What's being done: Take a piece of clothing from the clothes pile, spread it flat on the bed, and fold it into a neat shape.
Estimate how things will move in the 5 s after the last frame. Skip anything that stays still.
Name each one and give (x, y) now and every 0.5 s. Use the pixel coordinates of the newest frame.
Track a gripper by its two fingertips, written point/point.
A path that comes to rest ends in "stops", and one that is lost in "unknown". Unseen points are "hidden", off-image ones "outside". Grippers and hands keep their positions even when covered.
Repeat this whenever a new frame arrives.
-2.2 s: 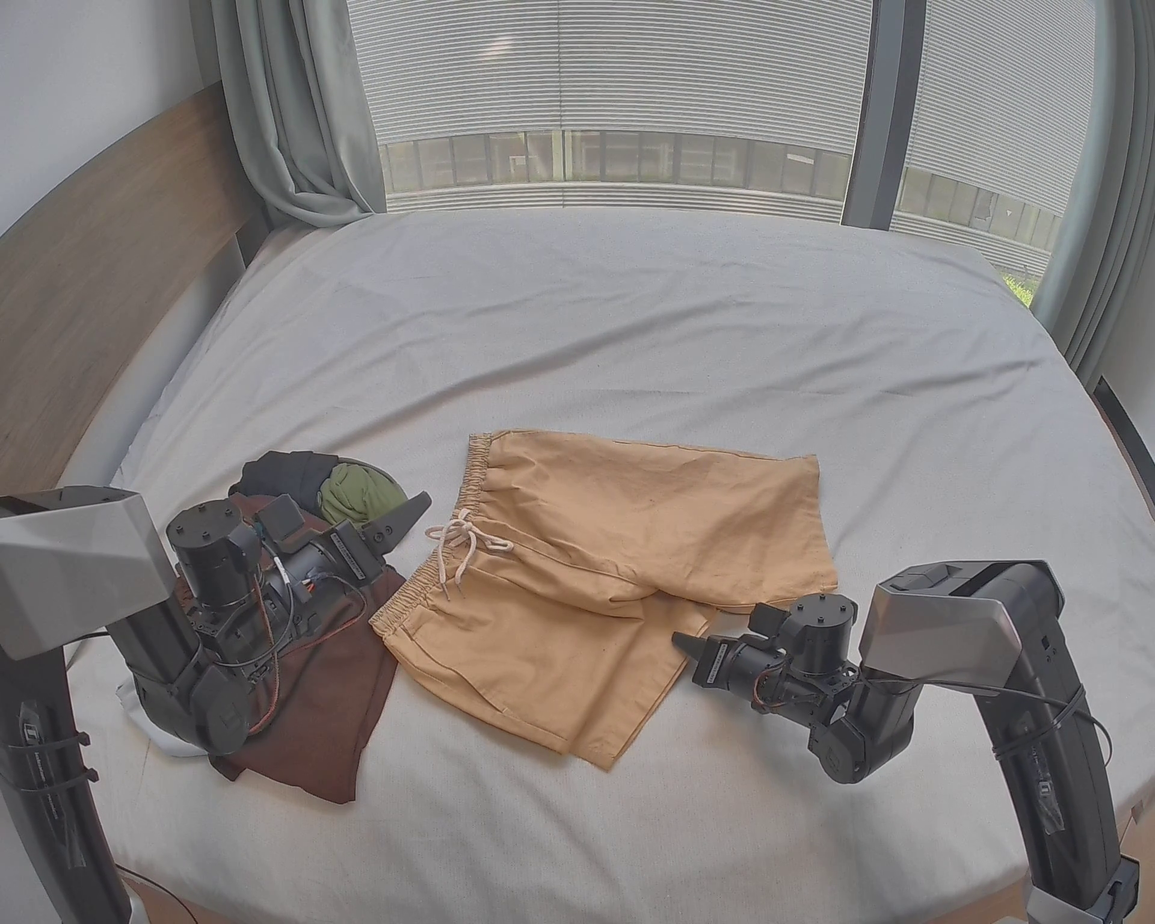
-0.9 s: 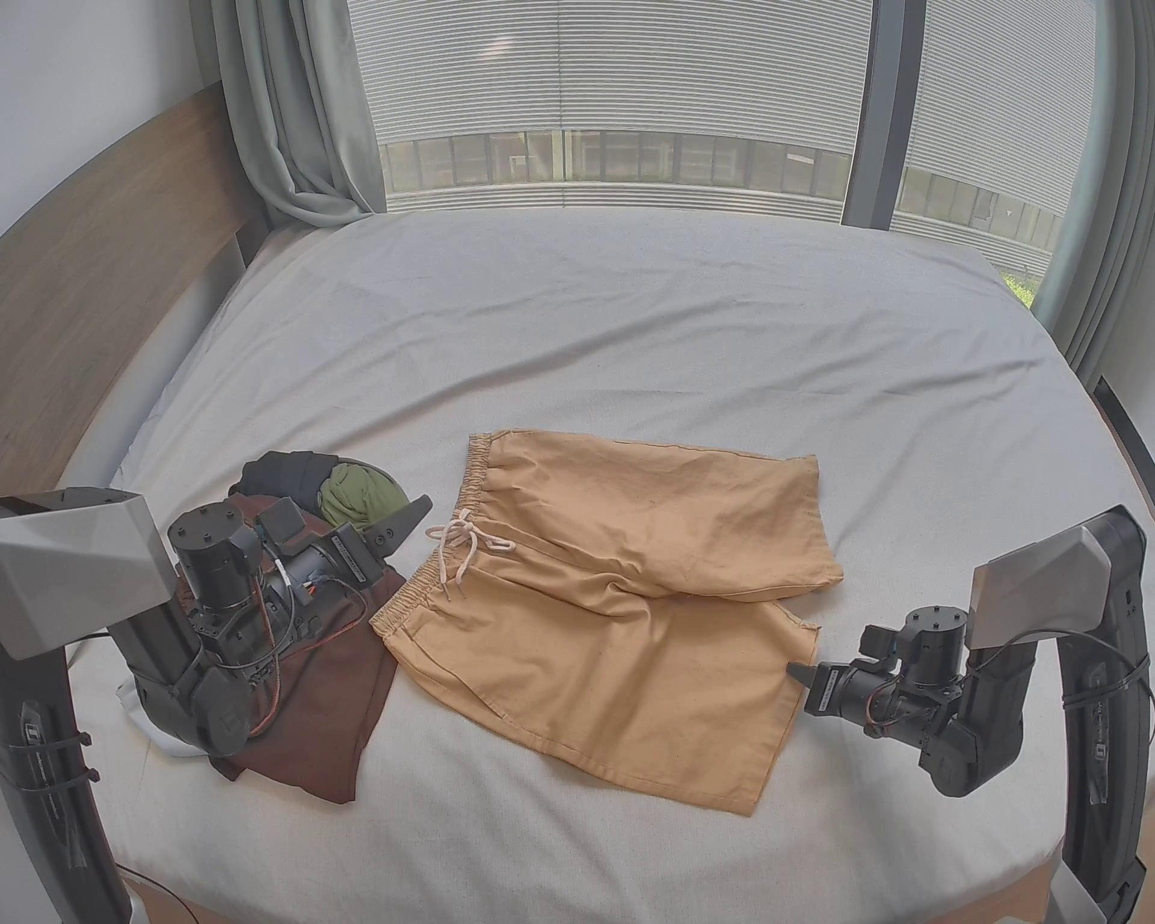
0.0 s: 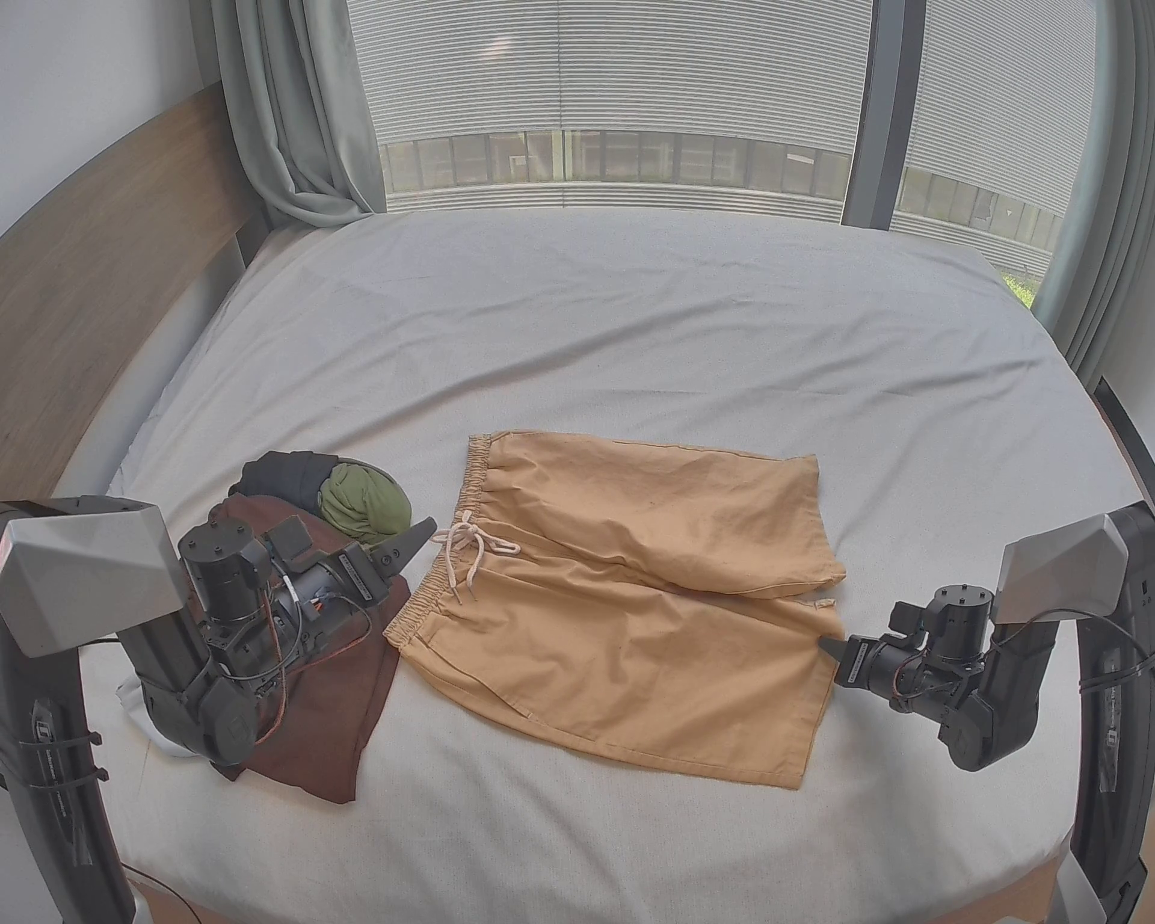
robot's left gripper: (379, 546)/(430, 523) (364, 589)/(418, 573) (373, 618)/(427, 602) (372, 629)/(425, 611) (379, 627)/(431, 610) (385, 628)/(437, 611) (409, 623)/(413, 622) stops
robot's right gripper: (824, 637)/(827, 638) (814, 608)/(866, 617) (819, 598)/(871, 606) (819, 595)/(871, 604) (820, 593)/(872, 602) (819, 594)/(871, 603) (810, 619)/(863, 626) (787, 738)/(842, 736) (758, 779)/(815, 773) (749, 777)/(802, 774) (779, 773)/(782, 773)

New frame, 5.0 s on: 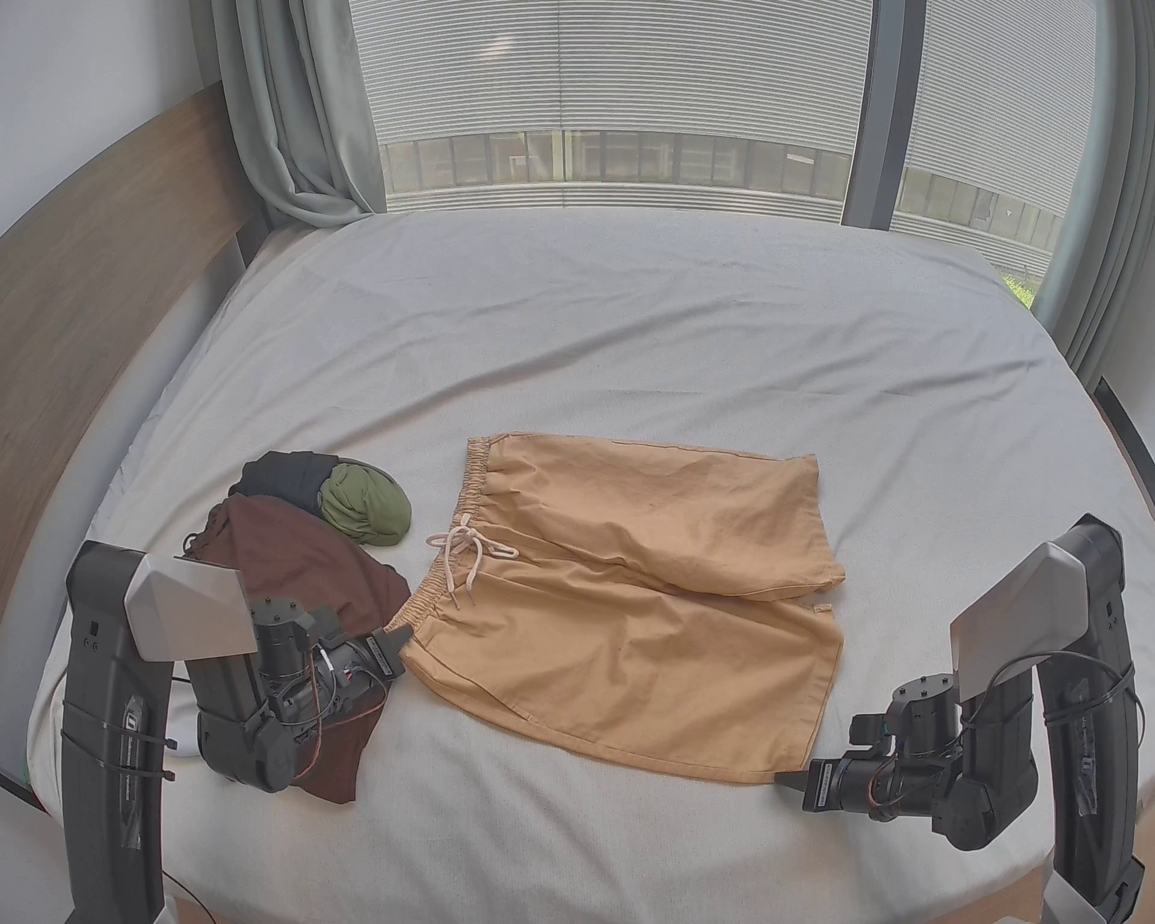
tan drawstring shorts: (635, 603) (636, 612) (637, 629) (631, 643) (626, 652) (624, 650) (625, 634) (628, 620) (631, 605) (633, 592) (631, 585)
robot's left gripper: (404, 628)/(409, 626) (401, 647)/(405, 645) (387, 700)/(392, 700) (368, 738)/(373, 739) (366, 768)/(372, 769) (372, 770)/(377, 771) (374, 728)/(379, 728) (375, 682)/(379, 681) (381, 649)/(386, 649) (392, 628)/(397, 627) (392, 619)/(397, 617)
robot's right gripper: (779, 773)/(782, 773) (792, 782)/(795, 781) (826, 789)/(829, 789) (830, 786)/(833, 785) (837, 798)/(840, 798) (841, 784)/(844, 784) (846, 721)/(849, 721) (849, 681)/(852, 681) (853, 628)/(856, 628) (860, 590)/(863, 590) (856, 563)/(859, 564)

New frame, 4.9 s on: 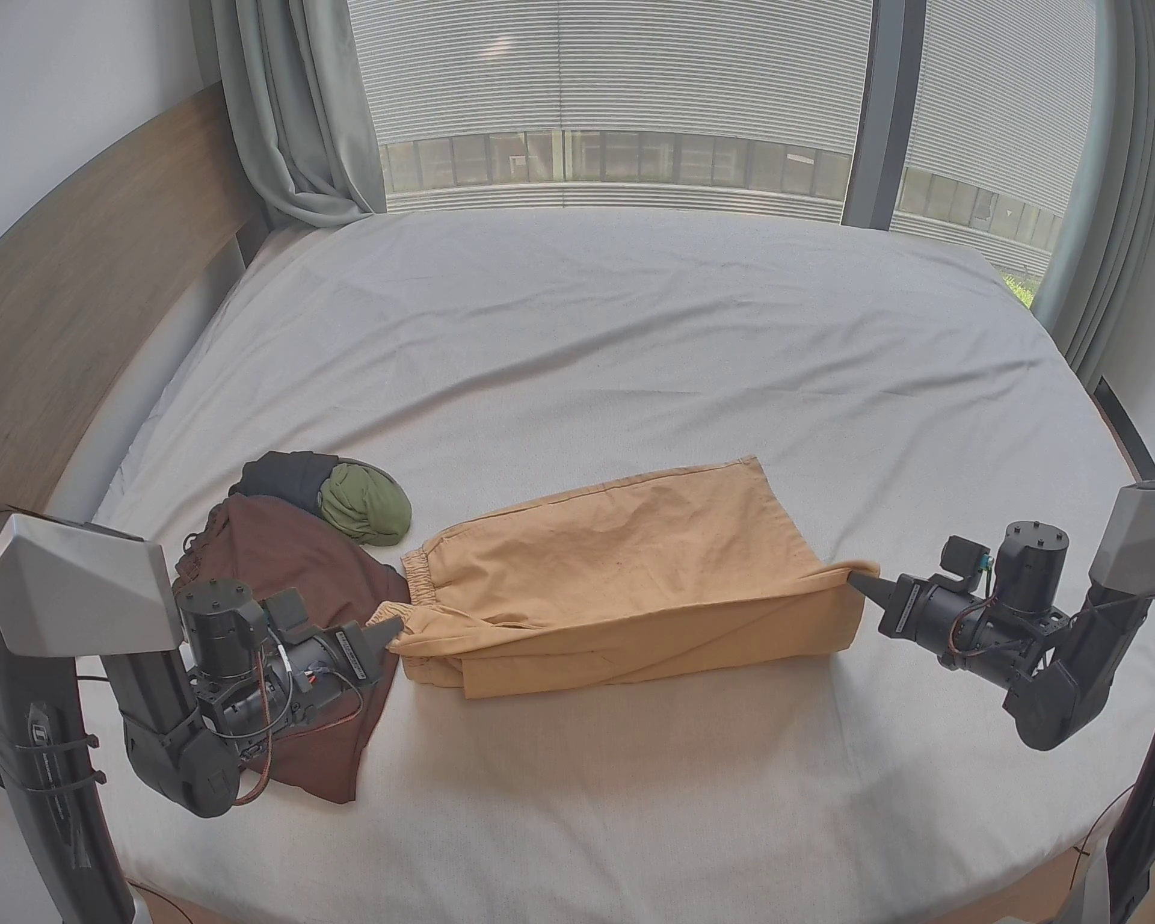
tan drawstring shorts: (632, 587) (630, 580) (630, 576) (632, 571) (636, 568) (637, 564) (635, 561) (634, 558) (632, 559) (623, 565) (617, 568)
robot's left gripper: (393, 621)/(398, 620) (391, 610)/(396, 608) (389, 601)/(394, 599) (390, 589)/(394, 587) (389, 570)/(394, 567) (389, 573)/(393, 571) (392, 558)/(396, 555) (390, 545)/(394, 542) (394, 550)/(398, 547) (396, 550)/(399, 547) (362, 558)/(408, 521)
robot's right gripper: (856, 574)/(858, 574) (856, 532)/(858, 533) (850, 500)/(852, 501) (842, 477)/(844, 478) (837, 458)/(840, 459) (825, 447)/(828, 448) (817, 439)/(820, 441) (794, 437)/(797, 439) (785, 441)/(788, 442) (780, 449)/(783, 450) (757, 426)/(806, 445)

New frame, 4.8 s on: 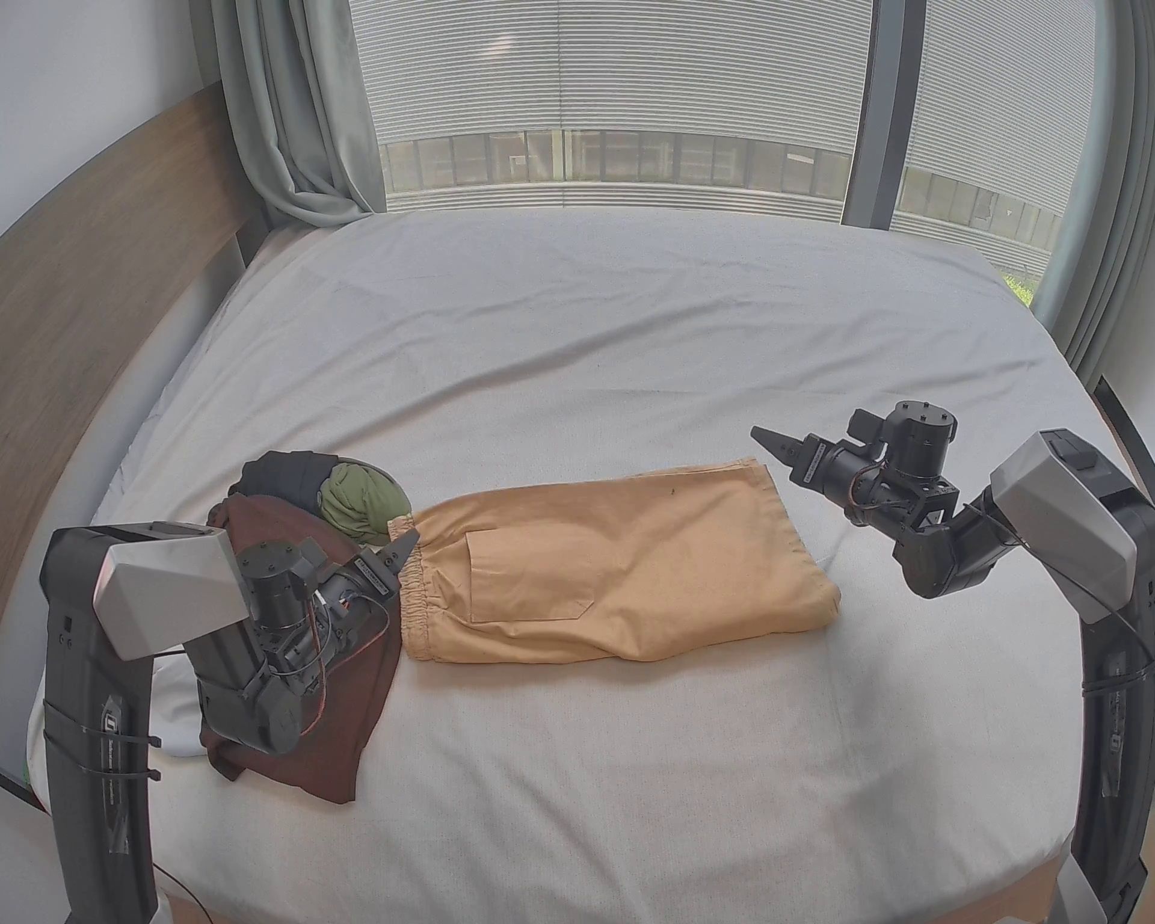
tan drawstring shorts: (617, 568) (617, 568) (617, 568) (617, 568) (617, 568) (617, 568) (617, 568) (617, 568) (621, 573) (637, 588) (664, 619)
robot's left gripper: (378, 559)/(413, 533) (352, 562)/(398, 524) (348, 564)/(399, 531) (338, 565)/(401, 554) (340, 577)/(407, 575) (344, 589)/(411, 588) (345, 591)/(412, 590) (347, 597)/(414, 595) (348, 600)/(415, 598) (348, 602)/(415, 600) (351, 611)/(417, 609)
robot's right gripper: (757, 431)/(799, 446) (766, 425)/(815, 447) (784, 472)/(836, 495) (803, 529)/(857, 549) (787, 579)/(840, 594) (770, 618)/(822, 634) (744, 600)/(795, 623) (707, 581)/(755, 607) (736, 596)/(740, 598) (763, 616)/(767, 617) (807, 669)/(811, 669)

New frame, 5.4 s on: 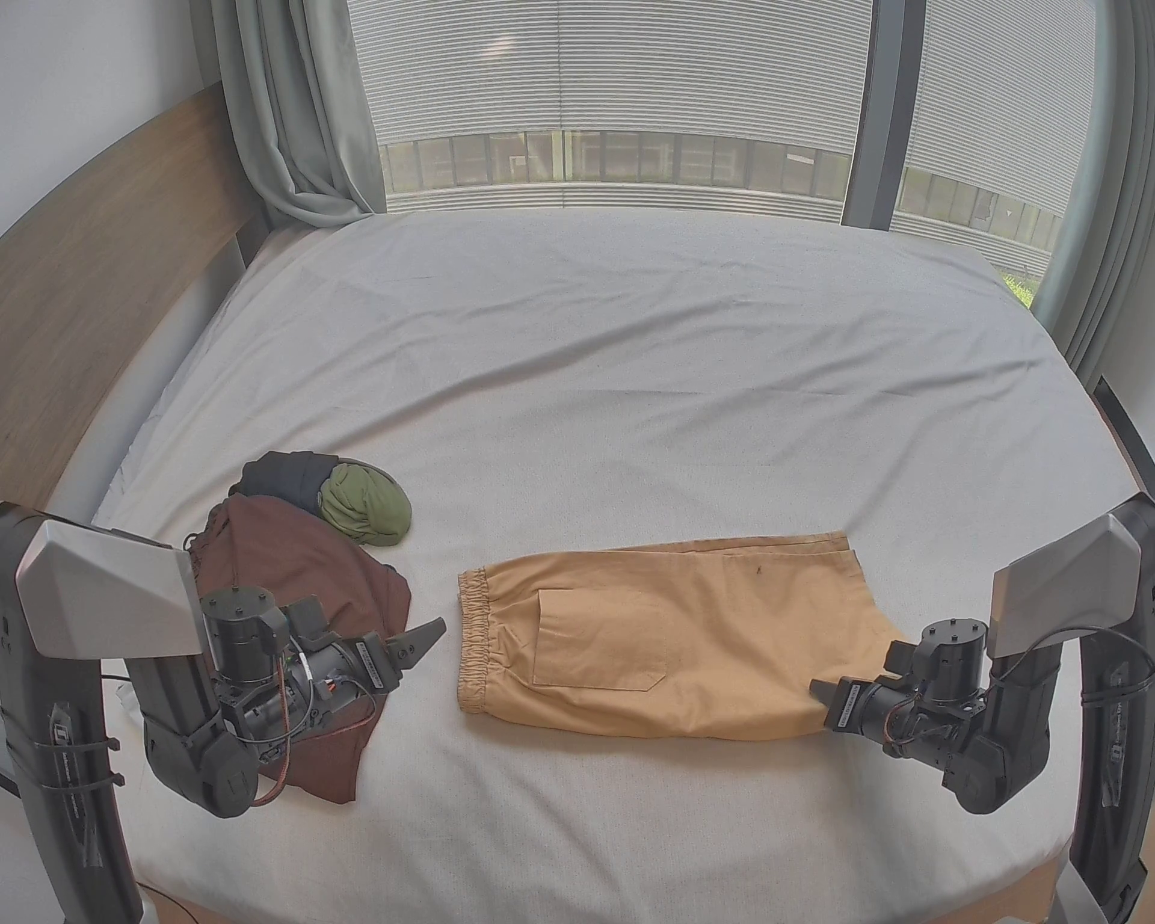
tan drawstring shorts: (684, 642) (682, 644) (682, 644) (682, 644) (682, 644) (681, 644) (676, 644) (649, 651) (602, 660) (575, 665) (596, 666)
robot's left gripper: (376, 631)/(440, 622) (386, 642)/(449, 634) (432, 652)/(494, 640) (450, 666)/(513, 655) (480, 663)/(540, 649) (488, 665)/(530, 652) (496, 646)/(503, 642) (456, 650)/(463, 646) (401, 635)/(407, 631) (365, 643)/(372, 640) (437, 634)/(445, 632)
robot's right gripper: (816, 680)/(827, 682) (794, 731)/(855, 734) (786, 724)/(847, 720) (782, 701)/(842, 699) (782, 701)/(842, 699) (781, 701)/(841, 698) (781, 698)/(841, 696) (778, 700)/(838, 699) stops

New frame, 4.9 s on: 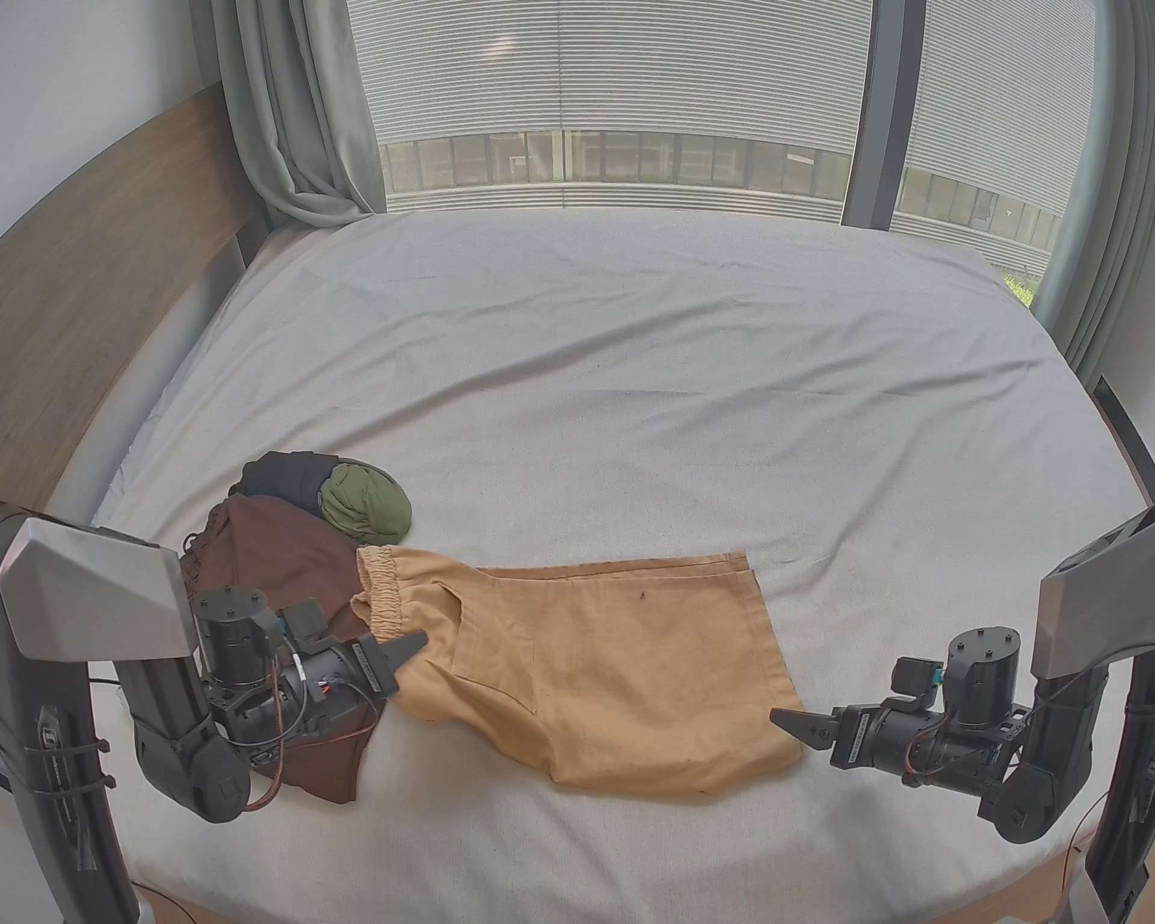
tan drawstring shorts: (588, 666) (627, 667) (649, 666) (666, 665) (676, 669) (679, 674) stops
robot's left gripper: (414, 638)/(422, 635) (515, 621)/(523, 620) (575, 618)/(584, 618) (624, 617)/(633, 617) (661, 641)/(671, 641) (682, 650)/(691, 650) (653, 638)/(723, 634) (597, 654)/(668, 651) (470, 646)/(538, 651) (365, 643)/(434, 668) (359, 648)/(427, 674)
robot's right gripper: (776, 709)/(836, 707) (778, 706)/(838, 705) (787, 695)/(846, 696) (803, 667)/(860, 674) (812, 656)/(868, 665) (814, 653)/(869, 663) (813, 655)/(869, 665) (807, 668)/(863, 676) (793, 685)/(850, 693) (773, 705)/(830, 718) (753, 707)/(808, 723)

